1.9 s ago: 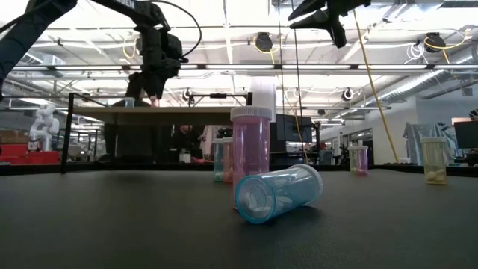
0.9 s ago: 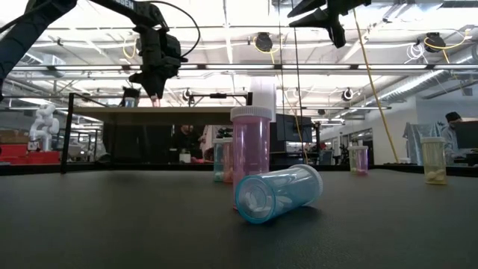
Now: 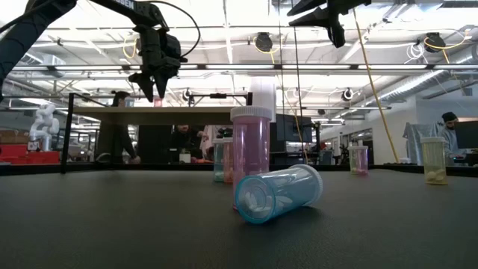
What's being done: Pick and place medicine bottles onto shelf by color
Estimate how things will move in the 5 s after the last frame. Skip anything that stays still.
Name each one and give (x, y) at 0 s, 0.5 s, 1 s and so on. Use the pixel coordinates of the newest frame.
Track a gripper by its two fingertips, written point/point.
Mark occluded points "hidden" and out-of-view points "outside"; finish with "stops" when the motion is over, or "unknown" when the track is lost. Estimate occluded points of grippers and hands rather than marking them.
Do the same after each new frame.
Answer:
left gripper: (151, 102)/(162, 99) (155, 99)/(164, 95) (152, 104)/(160, 101) (152, 106)/(160, 104) (154, 106)/(160, 104) (155, 106)/(160, 104) (154, 106)/(160, 104) (154, 106)/(160, 104) (153, 106)/(160, 105) (150, 91)/(160, 89) (134, 65)/(144, 60)

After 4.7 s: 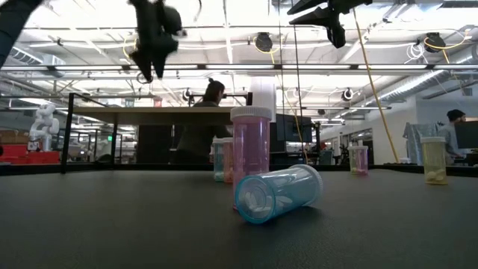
yellow pill bottle: hidden hidden hidden hidden hidden hidden hidden hidden (24, 105) (144, 44) hidden
left gripper: (149, 81)/(160, 78) (124, 54)/(134, 48) (99, 27)/(109, 18) (84, 10)/(93, 0) outside outside outside outside (30, 101)/(62, 112) (147, 49)/(165, 46) outside
right gripper: (288, 23)/(287, 13) (293, 15)/(293, 8) (298, 7)/(298, 3) (293, 12)/(292, 8) (270, 37)/(269, 28) (269, 33)/(268, 22) (269, 32)/(268, 22) (270, 31)/(270, 21) (273, 9)/(272, 6) (262, 2)/(264, 0) outside

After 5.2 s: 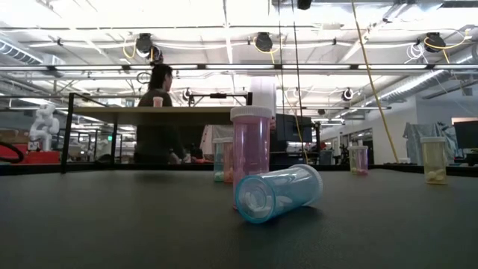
yellow pill bottle: hidden hidden hidden hidden hidden hidden (260, 1) (260, 2) (246, 19) (204, 74) (185, 101)
left gripper: outside outside outside outside outside outside outside outside (229, 31)/(235, 24) (201, 69)/(209, 66) (183, 96)/(191, 95)
right gripper: outside outside outside outside outside (253, 2)/(258, 0) (253, 5)/(258, 0) (253, 8)/(259, 0) (263, 28)/(262, 17) (277, 47)/(266, 34) (281, 48)/(270, 36)

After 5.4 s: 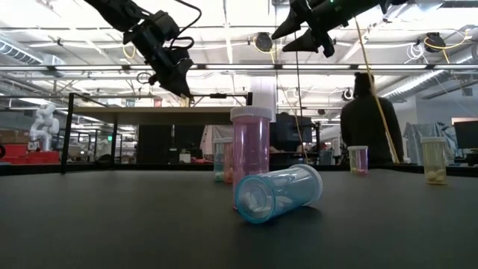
left gripper: (182, 98)/(191, 97) (182, 100)/(191, 99) (181, 101)/(190, 101) (180, 102)/(189, 101) (179, 102)/(189, 101) (177, 100)/(190, 98) (179, 59)/(192, 50) (179, 44)/(193, 27) (163, 40)/(179, 14) (143, 60)/(160, 33) (189, 65)/(197, 32)
right gripper: (282, 50)/(271, 38) (282, 50)/(271, 37) (282, 50)/(271, 37) (281, 50)/(271, 37) (281, 50)/(270, 37) (280, 49)/(268, 35) (275, 47)/(266, 31) (303, 68)/(297, 52) (325, 82)/(326, 60) (331, 69)/(346, 23) (344, 88)/(357, 11)

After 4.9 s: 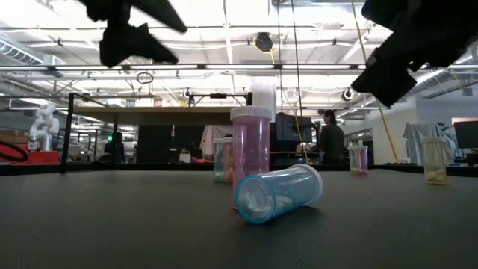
pink pill bottle: (251, 158) (251, 158) (251, 158) (251, 158) (251, 158) (251, 158) (251, 158) (256, 157) (252, 184) (256, 183) (249, 184)
left gripper: (178, 62)/(186, 31) (234, 76)/(242, 37) (268, 86)/(277, 31) (271, 84)/(279, 28) (253, 75)/(258, 26) (235, 61)/(237, 14) (247, 62)/(247, 11) (266, 109)/(267, 76) (269, 129)/(279, 106) (267, 155)/(287, 129) (270, 166)/(296, 157)
right gripper: (352, 87)/(363, 12) (312, 93)/(332, 7) (318, 86)/(335, 4) (301, 89)/(317, 26) (271, 100)/(283, 67) (253, 110)/(262, 93) (265, 123)/(267, 98) (259, 106)/(266, 100) (272, 102)/(275, 96) (282, 99)/(289, 77) (303, 88)/(304, 68)

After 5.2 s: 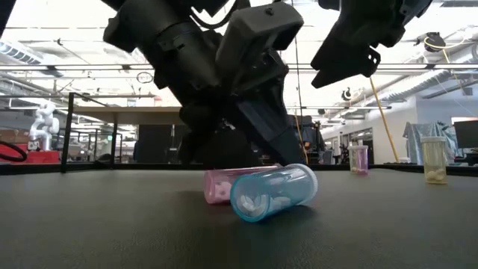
pink pill bottle: (246, 185) hidden hidden hidden hidden hidden hidden (270, 5) stops
left gripper: (270, 170)/(300, 169) outside outside outside outside outside outside outside outside outside (269, 16)/(275, 0)
right gripper: (311, 84)/(310, 65) (302, 60)/(304, 40) (292, 35)/(298, 15) (287, 21)/(295, 0) outside outside outside (261, 15)/(261, 2) (262, 20)/(269, 1) (263, 26)/(279, 1) (265, 32)/(289, 0)

